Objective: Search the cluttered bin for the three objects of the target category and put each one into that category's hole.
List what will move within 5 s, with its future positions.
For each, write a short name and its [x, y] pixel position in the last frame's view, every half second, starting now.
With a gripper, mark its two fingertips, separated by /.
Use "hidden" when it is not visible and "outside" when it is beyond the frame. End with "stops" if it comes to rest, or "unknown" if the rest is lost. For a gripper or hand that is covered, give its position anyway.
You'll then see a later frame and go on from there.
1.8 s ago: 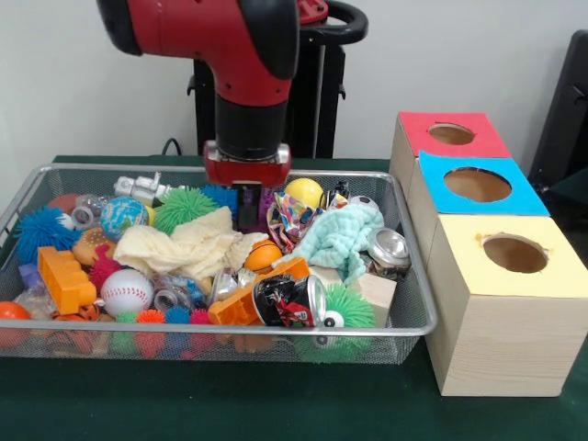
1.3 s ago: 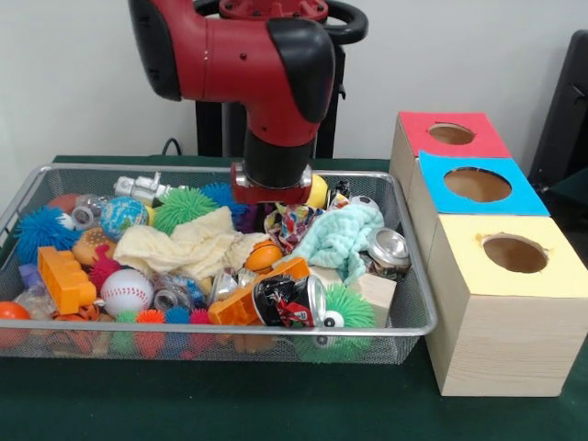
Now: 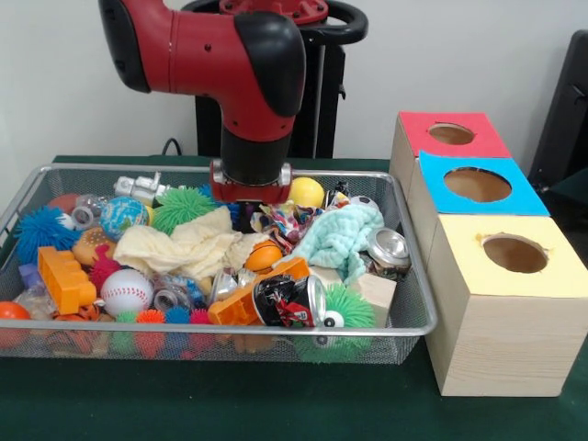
gripper: [245, 233]/[245, 233] [243, 224]/[243, 224] [249, 237]/[249, 237] [250, 246]/[247, 246] [254, 249]/[225, 249] [252, 242]/[223, 242] [245, 191]/[216, 191] [258, 180]/[229, 180] [286, 205]/[257, 209] [304, 214]/[275, 219] [319, 215]/[291, 220]

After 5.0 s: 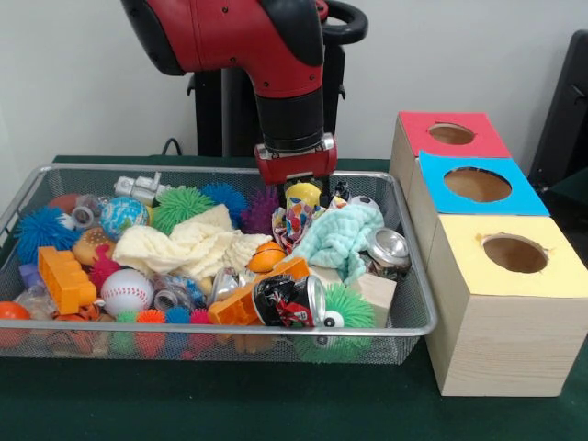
crumpled polka-dot paper: [297, 222] [296, 222] [294, 222] [291, 221] [290, 222] [291, 223] [292, 224] [294, 223] [294, 223] [286, 221] [271, 210]
gripper: [320, 216]/[291, 221] [318, 217]/[290, 222] [314, 214]/[286, 218] [302, 216]/[275, 219] [299, 218]/[271, 221] [309, 223]/[281, 226] [308, 232]/[280, 235] [295, 231]/[292, 232] [289, 233]/[289, 233] [280, 233]/[280, 233] [254, 206]/[254, 206]

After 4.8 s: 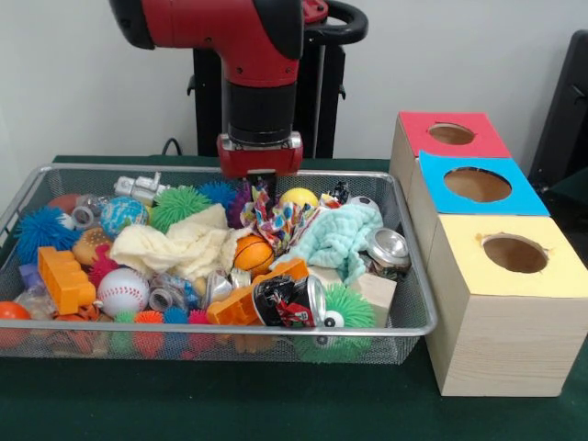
crumpled polka-dot paper: [277, 218] [264, 198] [271, 185] [266, 150] [293, 129] [402, 134] [477, 134] [484, 156] [472, 159] [481, 165] [492, 176]
gripper: [264, 222]/[264, 222] [250, 189]/[250, 189] [260, 175]/[260, 175] [257, 141]/[257, 141] [283, 119]/[283, 119] [383, 124]/[383, 124] [465, 126]/[465, 126] [474, 145]/[474, 145] [458, 154]/[458, 154] [458, 156]/[458, 156] [468, 168]/[468, 168]

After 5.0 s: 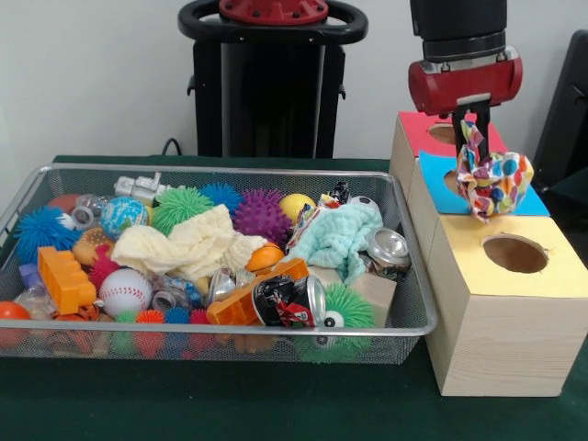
crumpled polka-dot paper: [492, 176] [497, 190] [496, 205] [498, 220] [495, 227] [490, 232] [490, 232] [494, 231] [501, 232] [501, 235] [516, 253]
gripper: [468, 168]/[468, 168] [475, 187]/[475, 187] [475, 206]/[475, 206] [471, 217]/[471, 217] [465, 223]/[465, 223] [464, 234]/[464, 234] [464, 234]/[464, 234] [467, 231]/[467, 231] [476, 227]/[476, 227] [483, 234]/[483, 234] [507, 261]/[507, 261]

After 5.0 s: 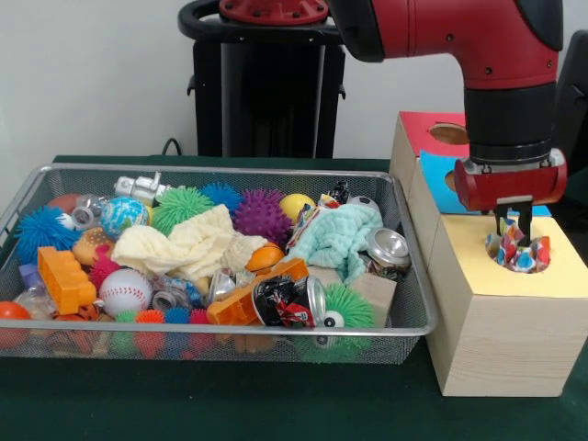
crumpled polka-dot paper: [516, 253] [516, 262] [516, 270] [516, 275] [516, 277] [516, 277] [514, 277] [514, 277] [514, 277] [512, 267] [510, 247]
gripper: [507, 265]/[507, 265] [506, 278]/[506, 278] [506, 292]/[506, 292] [509, 302]/[509, 302] [517, 303]/[497, 304] [519, 303]/[491, 305] [516, 301]/[489, 302] [500, 301]/[499, 301] [500, 301]/[500, 301] [495, 283]/[495, 283] [489, 240]/[489, 240]

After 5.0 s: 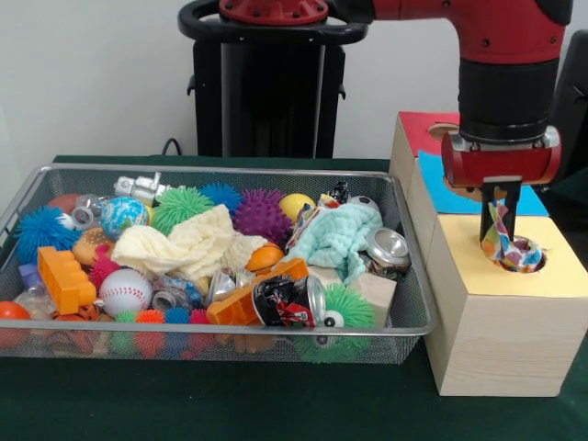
crumpled polka-dot paper: [510, 247] [513, 249] [512, 268] [508, 274] stops
gripper: [489, 242]/[489, 242] [489, 246]/[489, 246] [495, 282]/[495, 282] [493, 293]/[493, 293] [511, 298]/[485, 298] [511, 299]/[484, 299] [511, 266]/[483, 266] [514, 229]/[482, 230] [501, 218]/[462, 218] [423, 205]/[385, 203] [286, 178]/[251, 173]

